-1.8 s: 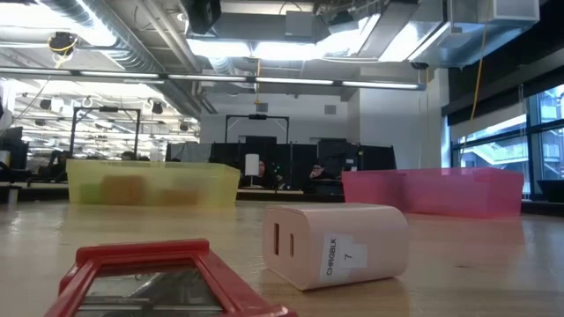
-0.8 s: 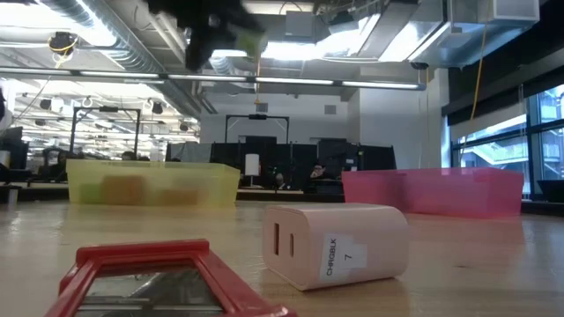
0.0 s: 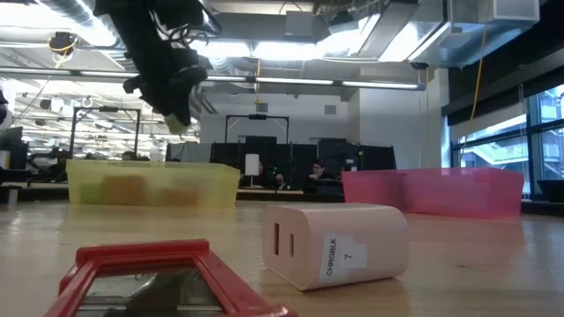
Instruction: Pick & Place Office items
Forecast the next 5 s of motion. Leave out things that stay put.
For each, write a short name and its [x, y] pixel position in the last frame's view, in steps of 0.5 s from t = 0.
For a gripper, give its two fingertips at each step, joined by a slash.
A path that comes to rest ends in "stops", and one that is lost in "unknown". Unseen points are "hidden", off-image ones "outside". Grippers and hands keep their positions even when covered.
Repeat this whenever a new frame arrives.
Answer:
light green charger block: [177, 122] [156, 148] [144, 164] [146, 166] hidden hidden hidden hidden hidden hidden hidden
robot's left gripper: [179, 123]/[188, 124] [163, 148]/[172, 150] [153, 163]/[162, 165] [153, 163]/[165, 166] [175, 153]/[186, 149] [198, 137]/[206, 128] [200, 133]/[206, 122] [202, 127]/[207, 113] [231, 88]/[235, 67] outside outside
robot's right gripper: outside outside/[353, 8] outside/[342, 1] outside/[342, 1] outside/[355, 27] [342, 153]/[322, 155] [306, 200]/[287, 191] [327, 312]/[295, 266] [325, 263]/[314, 231] outside/[286, 10] outside

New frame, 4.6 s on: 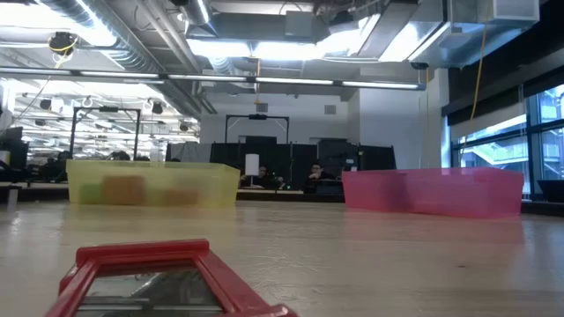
pink charger block: hidden hidden hidden hidden hidden hidden [249, 8] [242, 17] [244, 22] [243, 22] [245, 42]
robot's left gripper: outside outside outside outside outside outside [242, 40]/outside [251, 51]/[262, 3] [252, 41]/[260, 12] [252, 41]/[258, 14] [254, 45]/[260, 19]
robot's right gripper: outside outside outside outside outside outside outside/[225, 7] [212, 14]/[228, 29] [215, 21]/[230, 32] [208, 13]/[227, 32] outside/[273, 13]

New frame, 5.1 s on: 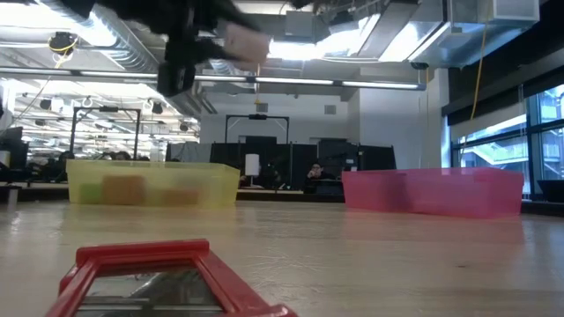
pink charger block: [246, 47] [192, 121] [140, 160] hidden hidden hidden hidden hidden hidden hidden hidden
flat red plastic case: hidden hidden hidden hidden hidden hidden hidden hidden hidden [16, 225] [115, 150]
robot's left gripper: [253, 57]/[260, 33] [203, 123]/[212, 119] [140, 161]/[150, 163] [152, 147]/[166, 152] [193, 120]/[199, 111] [137, 61]/[111, 27] [136, 60]/[81, 26] [15, 114]/outside [6, 231]/outside [26, 241]/outside [175, 131]/[131, 145]
robot's right gripper: outside/[292, 9] outside/[342, 1] outside outside outside outside [296, 41]/[317, 55] [289, 51]/[319, 73] [289, 52]/[320, 74] [290, 52]/[321, 75] [285, 36]/[322, 66]

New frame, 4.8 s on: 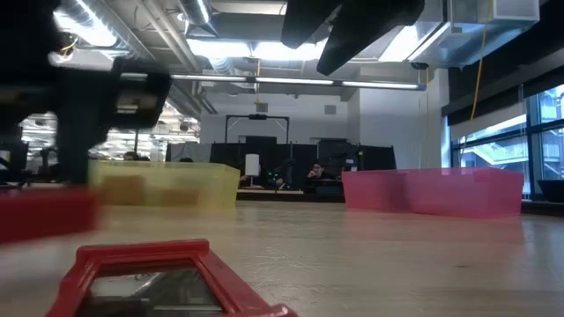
flat red plastic case: [40, 216] [229, 50] hidden hidden hidden hidden [320, 34] [380, 94] [409, 147] [408, 179] [402, 188]
robot's left gripper: [75, 210]/outside [226, 53]/[223, 61] outside outside outside outside outside [215, 8]/[229, 14] outside/[221, 4] stops
robot's right gripper: [289, 51]/[322, 75] outside/[317, 31] outside outside outside outside [321, 46]/[327, 48] [365, 86]/[370, 84] [408, 159]/[413, 155] [402, 179]/[407, 175] [400, 184]/[410, 175]

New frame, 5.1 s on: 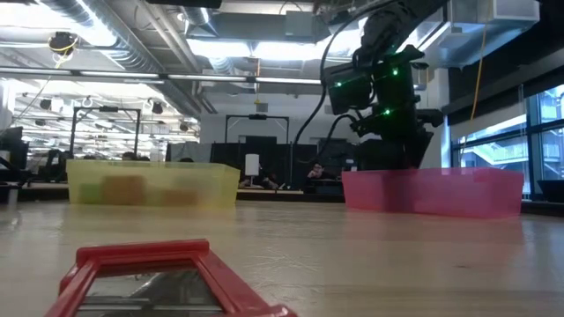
red case with clear window: [160, 285] [160, 285] [160, 285] [160, 285] [160, 285] [160, 285] [175, 284] [282, 150] [323, 36] [292, 4] hidden
robot's left gripper: outside/[221, 4] [212, 8]/[223, 7] [189, 19]/outside [218, 66]/[153, 17] [183, 169]/outside [234, 270]/[15, 282] [230, 287]/[83, 315] [316, 153]/[289, 154] [289, 21]/[296, 27] outside outside
robot's right gripper: [400, 184]/[412, 174] [381, 128]/[396, 120] [371, 59]/[387, 67] [367, 14]/[385, 37] [368, 12]/[385, 36] [368, 12]/[385, 36] [366, 12]/[383, 35] [367, 1]/[387, 29] outside outside outside

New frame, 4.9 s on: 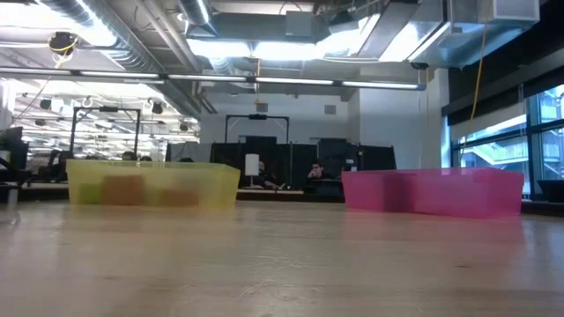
red case with clear window: hidden hidden hidden [404, 27] [435, 77] [454, 129] [459, 174] [465, 196] stops
robot's left gripper: outside outside outside outside [245, 3]/[259, 21] [277, 65]/[285, 76] [283, 76]/[289, 78] [274, 53]/[282, 52] outside outside outside
robot's right gripper: outside outside outside [379, 19]/[384, 24] [421, 70]/[427, 70] [451, 160]/[457, 160] [454, 193]/[461, 193] [443, 189]/[462, 193] [414, 123]/[429, 133] [378, 65]/[385, 84] [398, 60]/[393, 86]

